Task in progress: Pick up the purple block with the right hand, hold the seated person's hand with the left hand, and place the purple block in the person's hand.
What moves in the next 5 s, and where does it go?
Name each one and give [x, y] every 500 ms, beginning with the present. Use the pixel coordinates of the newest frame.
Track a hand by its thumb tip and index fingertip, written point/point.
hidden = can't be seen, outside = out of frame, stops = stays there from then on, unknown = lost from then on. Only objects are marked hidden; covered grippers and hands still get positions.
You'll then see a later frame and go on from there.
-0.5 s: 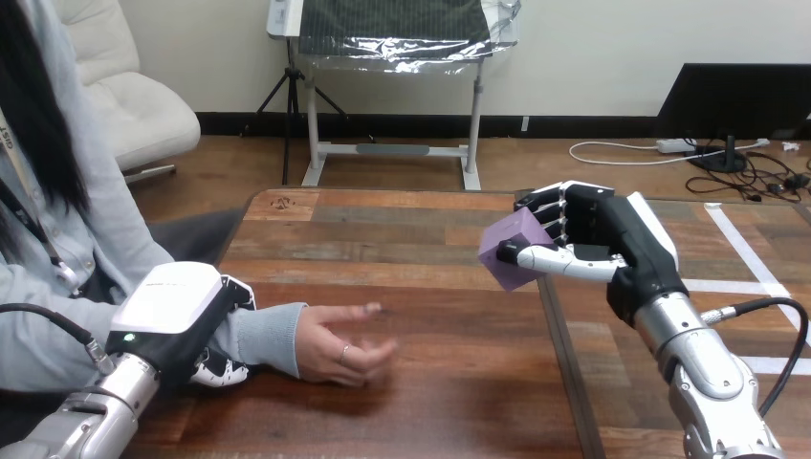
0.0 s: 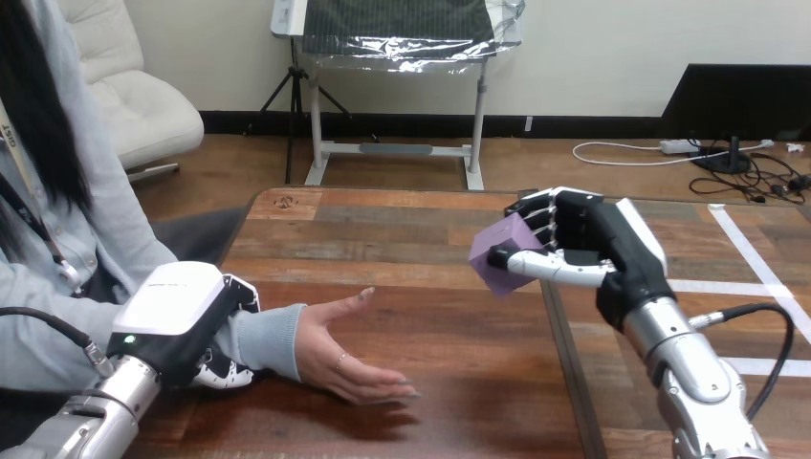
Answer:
purple block: [507, 254] [490, 266] [474, 278] [453, 290] [430, 302] [421, 309] [418, 315] [414, 320] [412, 321] [410, 319] [410, 302]
left robot hand: [250, 378] [267, 372] [284, 366] [298, 361] [305, 362] [307, 363] [306, 367] [304, 370] [303, 370] [307, 368] [325, 362]
right robot hand: [490, 256]/[506, 212] [474, 267]/[489, 223] [457, 278]/[472, 234] [436, 290]/[451, 246] [414, 302]/[428, 257] [404, 308]/[418, 264] [402, 315]/[415, 270] [399, 321]/[413, 275] [396, 322]/[410, 277] [394, 326]/[405, 277] [387, 319]/[400, 259]
human hand: [371, 292]/[416, 393] [383, 280]/[432, 383] [395, 269]/[449, 374] [408, 260]/[461, 369] [418, 260]/[463, 374] [424, 268]/[464, 374] [423, 274]/[462, 380] [420, 281]/[458, 387] [418, 283]/[453, 391] [415, 283]/[449, 394] [414, 264]/[448, 385]

